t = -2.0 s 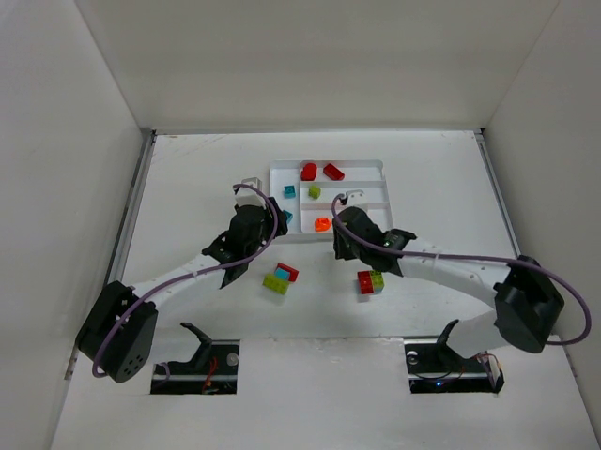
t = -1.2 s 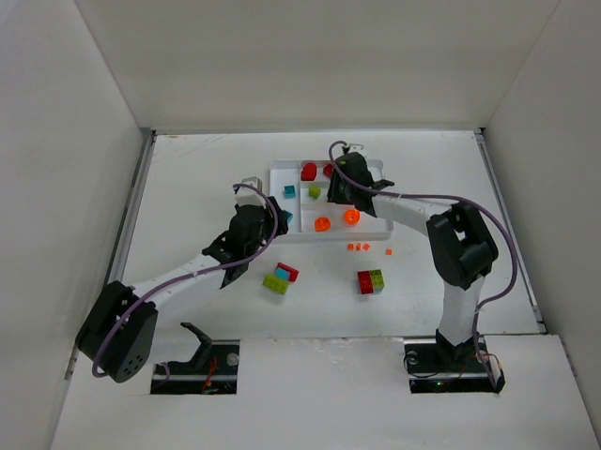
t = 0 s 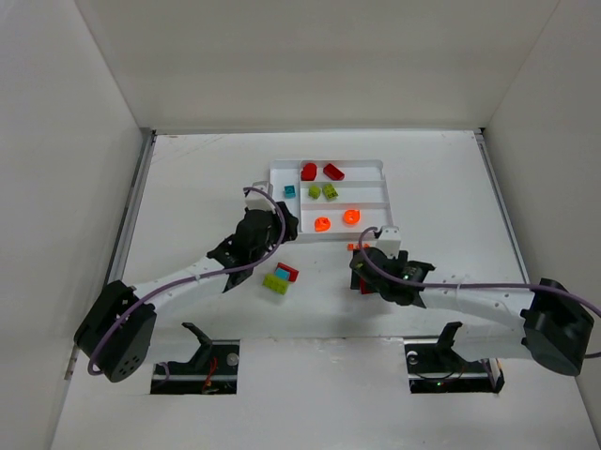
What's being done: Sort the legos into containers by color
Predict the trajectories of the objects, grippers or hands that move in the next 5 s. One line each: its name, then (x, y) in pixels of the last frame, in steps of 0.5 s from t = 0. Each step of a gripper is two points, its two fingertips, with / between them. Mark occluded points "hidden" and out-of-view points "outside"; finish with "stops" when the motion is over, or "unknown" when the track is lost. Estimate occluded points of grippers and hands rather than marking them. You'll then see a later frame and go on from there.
rounded red brick: (364, 282) (364, 282) (343, 273) (339, 272) (339, 270) (342, 269) hidden hidden (328, 254) (323, 257) (316, 254)
square lime green brick: hidden hidden hidden (349, 267) (350, 268) (352, 270) (352, 269) (349, 266) (339, 255) (334, 256) (325, 251)
long teal brick: hidden hidden (349, 277) (346, 276) (346, 276) hidden hidden (345, 273) (335, 266) (332, 266) (326, 261)
robot's left gripper: (281, 219)/(296, 218) (282, 220)/(298, 220) (283, 222)/(300, 222) (298, 249)/(320, 254) (316, 269)/(341, 280) (326, 271)/(349, 283) (335, 270)/(347, 277) (333, 268)/(343, 275) (322, 273)/(332, 276) (319, 266)/(328, 268) (315, 264)/(322, 261)
robot's right gripper: (357, 276)/(387, 277) (355, 276)/(382, 277) (338, 266)/(362, 268) (361, 242)/(377, 247) (368, 252)/(388, 259) (362, 256)/(383, 263) (360, 257)/(381, 263) (354, 257)/(375, 259) (342, 263)/(362, 261) (341, 260)/(357, 255) (322, 276)/(339, 263)

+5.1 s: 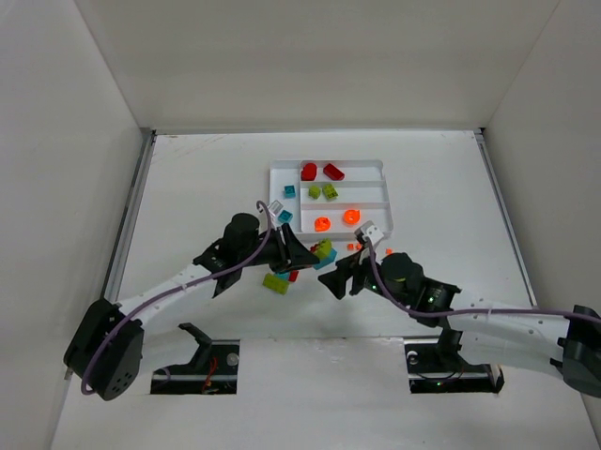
rounded red brick: (314, 253) (313, 259) (317, 261) (318, 258) (320, 255) (322, 250) (325, 248) (323, 247) (313, 241) (297, 229) (294, 227)
square lime green brick: (323, 249) (321, 257) (326, 262) (328, 259) (330, 255) (332, 250) (334, 248) (344, 229) (346, 213) (350, 192) (353, 194)
long teal brick: (325, 260) (323, 266) (326, 270) (327, 267) (328, 263) hidden hidden (332, 253) (322, 246) (306, 232) (303, 229)
robot's left gripper: (312, 263)/(318, 260) (310, 269)/(317, 267) (315, 270)/(323, 270) (311, 267)/(320, 269) (316, 261)/(325, 263) (319, 260)/(328, 262) (322, 259)/(330, 261) (318, 257)/(327, 259) (301, 242)/(309, 243) (290, 234)/(299, 234) (290, 237)/(299, 237)
robot's right gripper: (319, 275)/(335, 262) (326, 246)/(346, 238) (321, 250)/(335, 249) (325, 253)/(332, 253) (329, 248)/(336, 247) (331, 244)/(339, 243) (332, 243)/(340, 241) (344, 222)/(349, 223) (345, 204)/(351, 207) (355, 182)/(362, 186) (356, 178)/(367, 185)

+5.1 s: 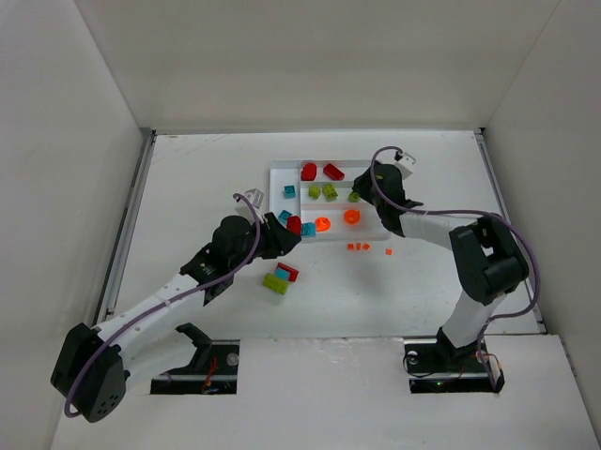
rounded red brick: (294, 227) (298, 228) (300, 229) (298, 228) (275, 206) (269, 209) (268, 213) (299, 190) hidden hidden hidden
long teal brick: (303, 230) (307, 231) (310, 232) (313, 231) (314, 220) (294, 210) (278, 202) hidden hidden (276, 201) (276, 201)
robot's left gripper: (291, 237)/(299, 237) (295, 239)/(303, 237) (301, 243)/(310, 242) (298, 241)/(306, 239) (275, 218)/(283, 215) (267, 222)/(274, 220) (266, 222)/(273, 219) (292, 212)/(300, 210) (325, 174)/(335, 173) (322, 175)/(331, 175) (319, 175)/(328, 175)
robot's right gripper: (357, 180)/(368, 187) (331, 218)/(347, 217) (313, 234)/(328, 233) (313, 231)/(318, 232) (313, 219)/(319, 220) (283, 193)/(290, 193) (279, 191)/(297, 192) (351, 189)/(354, 189) (375, 214)/(384, 217) stops

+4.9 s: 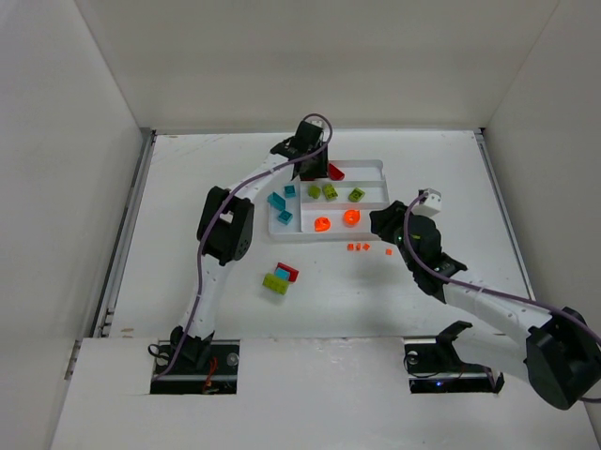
long lime green brick: (275, 283) (275, 283) (275, 283) (275, 283) (275, 283) hidden hidden (306, 230) (325, 222) (327, 212) (330, 206)
rounded teal brick: (282, 275) (282, 275) (282, 275) (282, 275) (282, 275) hidden hidden (298, 236) (315, 227) (315, 217) (317, 210)
flat red brick: (287, 272) (287, 272) (287, 272) (287, 272) hidden hidden (287, 267) hidden (318, 234) (313, 223) (311, 217)
robot's left gripper: (319, 177)/(328, 176) (317, 175)/(331, 175) (309, 167)/(324, 167) (257, 225)/(271, 221) (238, 241)/(251, 234) (235, 241)/(247, 233) (235, 241)/(248, 233) (243, 237)/(256, 229) (290, 238)/(305, 234) (300, 231)/(315, 227) (305, 228)/(317, 226)
robot's right gripper: (372, 212)/(384, 216) (370, 213)/(383, 217) (346, 226)/(352, 226) (285, 282)/(301, 264) (277, 292)/(291, 273) (273, 296)/(285, 277) (277, 286)/(283, 276) (295, 243)/(304, 238) (325, 228)/(331, 229) (330, 215)/(333, 219) (332, 208)/(332, 214)

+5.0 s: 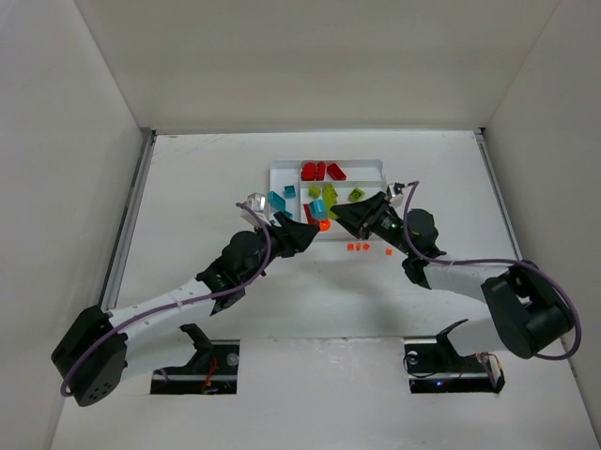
long lime green brick: (331, 205) (332, 203) (332, 203) (331, 199) (329, 198) (330, 197) (330, 196) (330, 194) (348, 190) (355, 188) (367, 164)
rounded teal brick: (317, 210) (320, 206) (320, 206) (318, 202) (315, 201) (316, 199) (316, 198) (316, 196) (307, 196) (309, 205) (311, 218)
flat red brick: (311, 217) (311, 213) (310, 214) (307, 208) (304, 209) (305, 206) (305, 205) (304, 203) (294, 202) (296, 208) (297, 221)
robot's left gripper: (305, 228)/(317, 226) (300, 224)/(312, 221) (296, 217)/(303, 209) (298, 216)/(302, 205) (301, 209)/(303, 199) (301, 207)/(303, 196) (302, 211)/(304, 200) (303, 204)/(304, 198) (293, 203)/(295, 198) (294, 208)/(296, 204) (295, 220)/(297, 217)
robot's right gripper: (332, 208)/(332, 214) (335, 204)/(333, 211) (335, 204)/(332, 213) (333, 199)/(329, 207) (331, 198)/(327, 207) (332, 197)/(328, 205) (332, 196)/(328, 204) (333, 194)/(328, 202) (351, 191)/(347, 198) (353, 192)/(354, 199) (367, 183)/(377, 187)

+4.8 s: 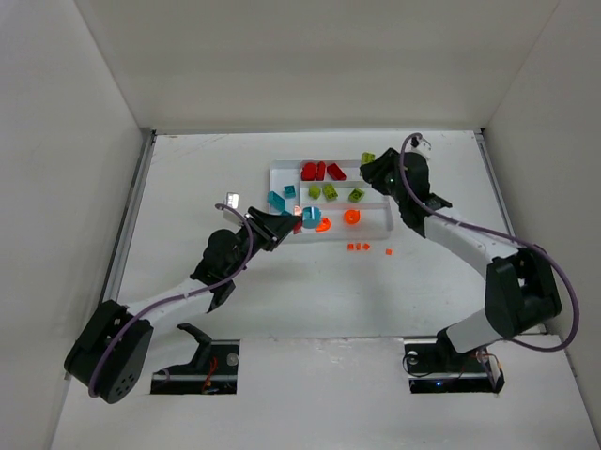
long lime green brick: (367, 164) hidden hidden hidden (374, 192) (374, 192) (374, 192) hidden hidden (374, 192) hidden
rounded teal brick: (311, 217) (311, 219) (313, 220) (314, 221) (315, 221) (315, 221) (312, 224) (306, 206) (293, 179) (282, 172) (282, 177)
flat red brick: (297, 220) (297, 221) (298, 222) (300, 223) (301, 223) (301, 224) (299, 227) (285, 225) (271, 225) (269, 228) (274, 226)
robot's left gripper: (295, 220)/(298, 216) (294, 220)/(297, 216) (296, 222)/(300, 218) (297, 223)/(300, 219) (299, 225)/(303, 220) (301, 226)/(303, 220) (300, 230)/(301, 224) (280, 229)/(280, 222) (266, 224)/(268, 219) (264, 231)/(267, 227) (279, 223)/(283, 219)
robot's right gripper: (364, 168)/(372, 173) (372, 192)/(382, 195) (372, 190)/(382, 193) (365, 189)/(382, 195) (342, 190)/(359, 192) (313, 229)/(331, 213) (308, 229)/(318, 218) (323, 208)/(330, 202) (288, 176)/(298, 175) (281, 175)/(294, 176) (308, 166)/(323, 168)

